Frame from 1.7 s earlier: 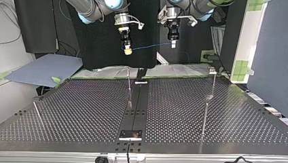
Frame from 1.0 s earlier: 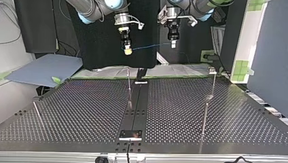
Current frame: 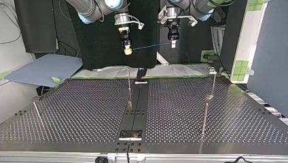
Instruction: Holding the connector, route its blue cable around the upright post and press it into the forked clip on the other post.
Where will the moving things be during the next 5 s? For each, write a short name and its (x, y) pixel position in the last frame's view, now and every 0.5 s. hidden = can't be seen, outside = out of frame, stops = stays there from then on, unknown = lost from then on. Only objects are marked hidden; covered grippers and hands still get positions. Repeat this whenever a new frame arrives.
thin blue cable: (163, 46) (163, 46) (163, 46) (163, 46) (163, 46) (163, 46) (162, 45) (162, 44) (162, 43) (163, 46) (163, 53)
robot's left gripper: (173, 47) (173, 47) (173, 47) (173, 47) (173, 47) (173, 47) (173, 47) (173, 42) (173, 43) (173, 47) (176, 54)
robot's right gripper: (129, 52) (129, 52) (129, 52) (129, 52) (129, 52) (127, 51) (128, 48) (128, 50) (128, 49) (130, 52) (130, 61)

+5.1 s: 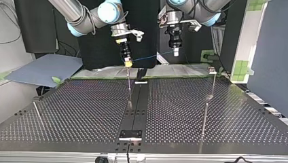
thin blue cable: (163, 54) (161, 63) (165, 69) (170, 78) (175, 89) (179, 100) (184, 108) (186, 111) (186, 110) stops
robot's left gripper: (176, 56) (179, 65) (192, 73) (207, 82) (217, 99) (220, 116) (228, 128) (240, 138) (231, 129) (223, 125) (223, 125)
robot's right gripper: (129, 63) (124, 73) (120, 81) (117, 88) (118, 95) (124, 101) (126, 103) (126, 103) (126, 101) stops

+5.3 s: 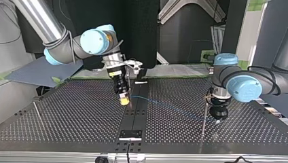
thin blue cable: (183, 109) (183, 108) (182, 106) (182, 103) (182, 100) (182, 97) (182, 93) (181, 89) (181, 88) (179, 85) (179, 83)
robot's left gripper: (219, 123) (215, 122) (210, 120) (208, 116) (207, 114) (207, 115) (204, 114) stops
robot's right gripper: (126, 99) (127, 96) (128, 94) (130, 91) (131, 86) (132, 76) (133, 68) (132, 63) (128, 61) (118, 55) (114, 50)

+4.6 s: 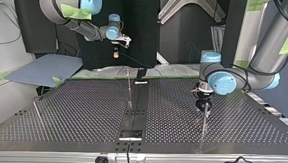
thin blue cable: (179, 84) (179, 83) (179, 82) (179, 81) (179, 80) (179, 80) (180, 79) (182, 77) stops
robot's left gripper: (203, 114) (202, 114) (202, 113) (201, 113) (199, 112) (198, 111) (196, 106) (206, 100) (209, 92) (212, 83) (223, 88)
robot's right gripper: (116, 54) (114, 48) (114, 48) (112, 52) (108, 55) (108, 61) stops

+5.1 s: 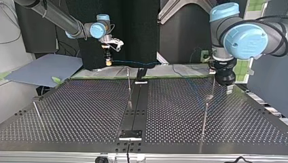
robot's left gripper: (227, 89) (242, 95) (232, 97) (213, 93) (209, 95) (212, 94) (221, 93) (223, 92) (221, 92) (213, 95) (211, 91)

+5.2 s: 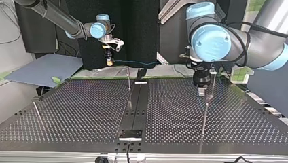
thin blue cable: (183, 77) (183, 77) (183, 77) (182, 78) (181, 80) (180, 82) (179, 84) (179, 86) (179, 87) (177, 87) (176, 86)
robot's left gripper: (202, 90) (199, 96) (198, 102) (196, 105) (197, 113) (194, 114) (196, 123) (195, 128) (193, 129) (187, 121) (184, 118)

